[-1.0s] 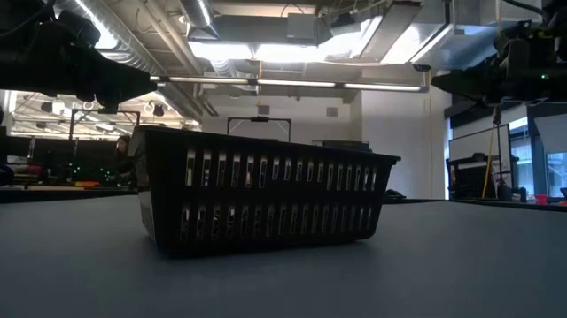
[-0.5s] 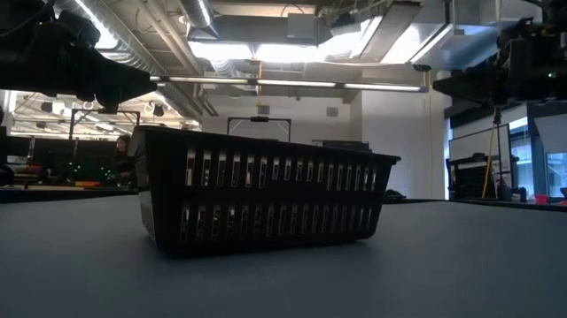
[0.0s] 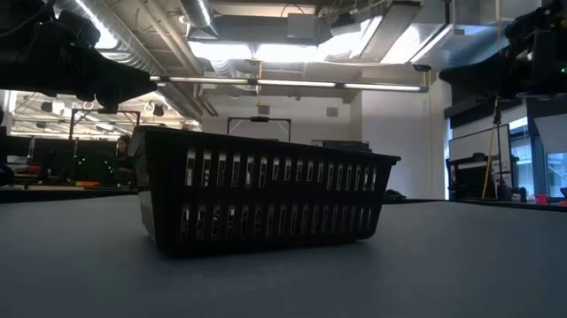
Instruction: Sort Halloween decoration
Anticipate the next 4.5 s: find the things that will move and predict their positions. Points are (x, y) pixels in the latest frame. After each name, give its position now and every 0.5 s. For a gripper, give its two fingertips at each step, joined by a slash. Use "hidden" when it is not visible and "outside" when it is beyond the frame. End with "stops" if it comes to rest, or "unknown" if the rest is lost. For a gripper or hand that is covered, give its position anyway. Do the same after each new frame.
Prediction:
right gripper: (439, 76)/(441, 73) (439, 85)/(442, 82) (439, 91)/(442, 87) stops

